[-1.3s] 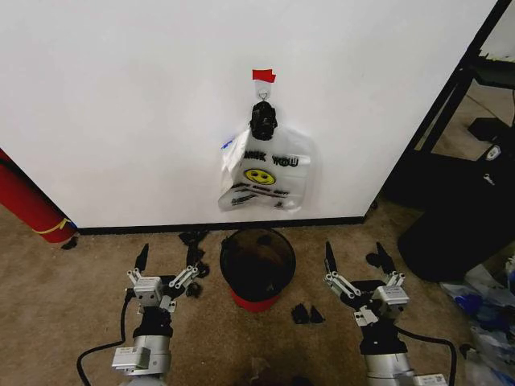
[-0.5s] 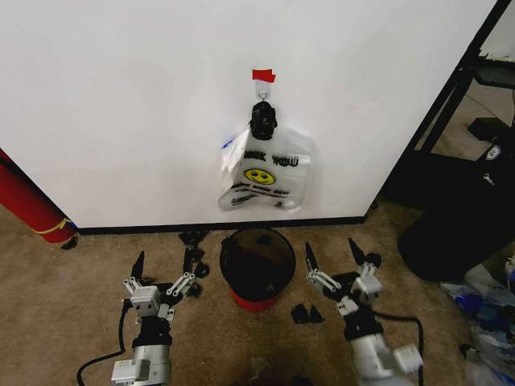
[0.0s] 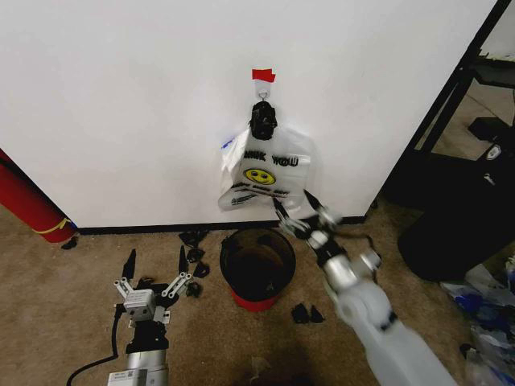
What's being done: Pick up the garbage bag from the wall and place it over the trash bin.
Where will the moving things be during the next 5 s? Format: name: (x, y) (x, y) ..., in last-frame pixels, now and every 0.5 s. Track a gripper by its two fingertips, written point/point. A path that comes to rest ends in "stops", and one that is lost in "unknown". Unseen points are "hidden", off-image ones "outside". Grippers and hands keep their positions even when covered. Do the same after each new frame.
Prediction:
translucent plastic bag with blue handles: (266, 170) (266, 170) (266, 170) (266, 170) (266, 170) (266, 170) (266, 170) (266, 170) (266, 168) (268, 168) (273, 179)
robot's left gripper: (135, 251)/(180, 247) (102, 247)/(153, 238) (82, 246)/(137, 234) (76, 249)/(132, 235) (77, 249)/(132, 235) (63, 244)/(120, 228) (66, 242)/(123, 226) (82, 243)/(136, 230) (100, 245)/(152, 234) (110, 244)/(159, 235) (120, 244)/(167, 236)
robot's right gripper: (302, 192)/(276, 200) (271, 154)/(248, 160) (271, 143)/(248, 148) (271, 135)/(248, 140) (265, 132)/(244, 137) (263, 132)/(255, 134) (262, 136)/(262, 136) (264, 145)/(264, 145) (270, 163)/(270, 163) (271, 178)/(271, 178) (278, 197)/(278, 197)

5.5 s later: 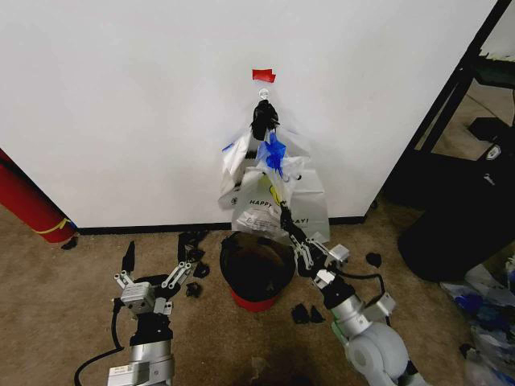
translucent plastic bag with blue handles: (281, 195) (285, 195) (289, 196) (294, 197) (291, 199) (285, 195) (279, 190) stops
robot's left gripper: (134, 243)/(178, 237) (140, 240)/(183, 234) (142, 240)/(184, 234) (141, 240)/(183, 234) (146, 241)/(187, 236) (151, 239)/(192, 233) (190, 207)/(227, 207) (244, 189)/(279, 201) (261, 191)/(291, 204) (257, 185)/(281, 196) (259, 178)/(267, 181)
robot's right gripper: (287, 224)/(287, 225) (298, 253)/(298, 253) (307, 270)/(307, 270) (313, 284)/(313, 284) (316, 293)/(316, 293) (310, 264)/(310, 264) (302, 233)/(302, 233) (306, 234)/(306, 234) stops

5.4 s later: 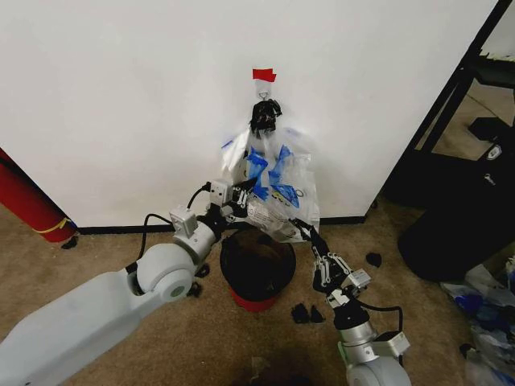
translucent plastic bag with blue handles: (277, 191) (262, 191) (249, 193) (246, 194) (246, 195) (246, 195) (246, 195) (255, 190) (267, 185) (275, 189) (280, 198)
robot's left gripper: (254, 179)/(254, 179) (256, 174)/(256, 174) (260, 176)/(260, 176) (271, 180)/(271, 181) (274, 184)/(274, 184) (276, 184)/(276, 184) (276, 183)/(276, 183) (260, 172)/(260, 172) (240, 170)/(240, 170) (231, 203)/(231, 203) (232, 222)/(232, 222)
robot's right gripper: (312, 235)/(312, 235) (323, 240)/(316, 243) (348, 202)/(322, 216) (318, 173)/(292, 200) (285, 173)/(266, 202) (272, 182)/(262, 201) (268, 187)/(264, 195) (276, 179)/(276, 179) (308, 178)/(308, 178) (326, 197)/(326, 197) (339, 220)/(338, 220)

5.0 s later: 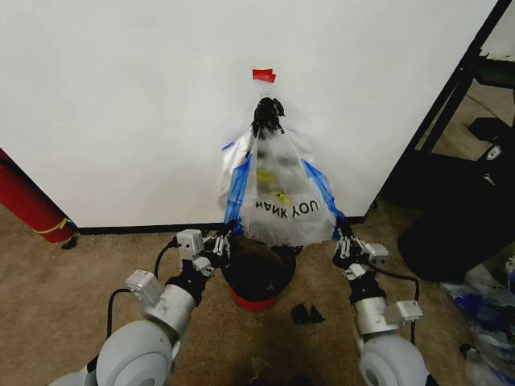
translucent plastic bag with blue handles: (280, 198) (283, 213) (287, 229) (283, 223) (273, 204) (259, 219) (258, 234) (260, 243) (260, 256) (260, 270) (262, 271)
robot's left gripper: (232, 222)/(232, 222) (233, 235)/(233, 235) (237, 249)/(237, 249) (232, 220)/(232, 220) (201, 202)/(201, 202) (202, 207)/(202, 207) (206, 233)/(206, 233) (205, 245)/(205, 245) (205, 268)/(205, 268) (211, 304)/(211, 304) (217, 303)/(217, 303)
robot's right gripper: (339, 220)/(338, 220) (339, 231)/(339, 231) (344, 243)/(344, 243) (347, 222)/(347, 222) (339, 195)/(338, 195) (315, 219)/(315, 219) (325, 225)/(325, 225) (318, 240)/(318, 240) (321, 257)/(321, 257) (316, 276)/(316, 276) (314, 279)/(314, 279)

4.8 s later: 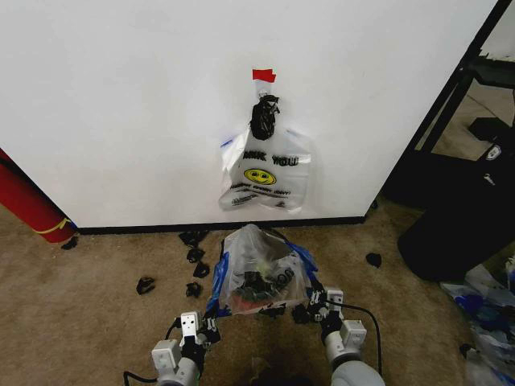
robot's left gripper: (216, 308)/(216, 308) (217, 296)/(218, 296) (216, 298)/(216, 298) (208, 311)/(222, 310) (197, 316)/(231, 316) (175, 271)/(212, 271) (176, 225)/(208, 228) (198, 216)/(224, 225) (221, 220)/(245, 231) (226, 230)/(248, 243) (226, 233)/(247, 246)
robot's right gripper: (313, 281)/(312, 281) (310, 273)/(310, 273) (304, 272)/(304, 272) (318, 269)/(311, 269) (330, 273)/(305, 276) (344, 268)/(312, 271) (355, 241)/(321, 246) (388, 251)/(349, 254) stops

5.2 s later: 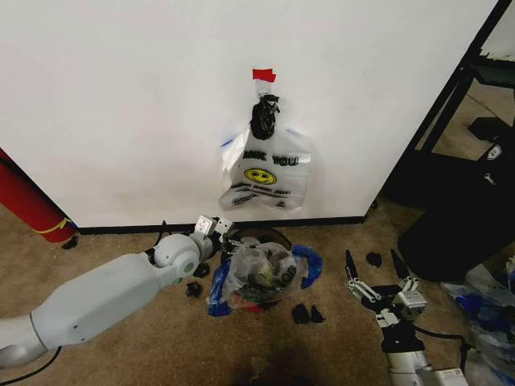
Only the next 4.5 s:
translucent plastic bag with blue handles: (262, 273) (262, 273) (267, 270) (270, 267) (262, 257) (256, 256) (257, 264) (261, 272) stops
red trash bin with black rim: (257, 269) (257, 269) (260, 268) (260, 262) (251, 252) (244, 252) (245, 260) (247, 269) stops
robot's left gripper: (226, 231)/(248, 244) (229, 227)/(247, 234) (236, 235)/(241, 236) (239, 237)/(240, 237) (218, 233)/(219, 233) (209, 242)/(210, 242) (214, 250)/(215, 250) (217, 264)/(218, 264) (204, 259)/(219, 254) (193, 242)/(225, 238)
robot's right gripper: (388, 252)/(350, 254) (386, 252)/(348, 254) (389, 250)/(351, 252) (389, 250)/(350, 252) (380, 248)/(343, 250) (378, 247)/(341, 250) (373, 248)/(336, 252) (369, 249)/(332, 252) (368, 248)/(331, 251) (362, 247)/(327, 252)

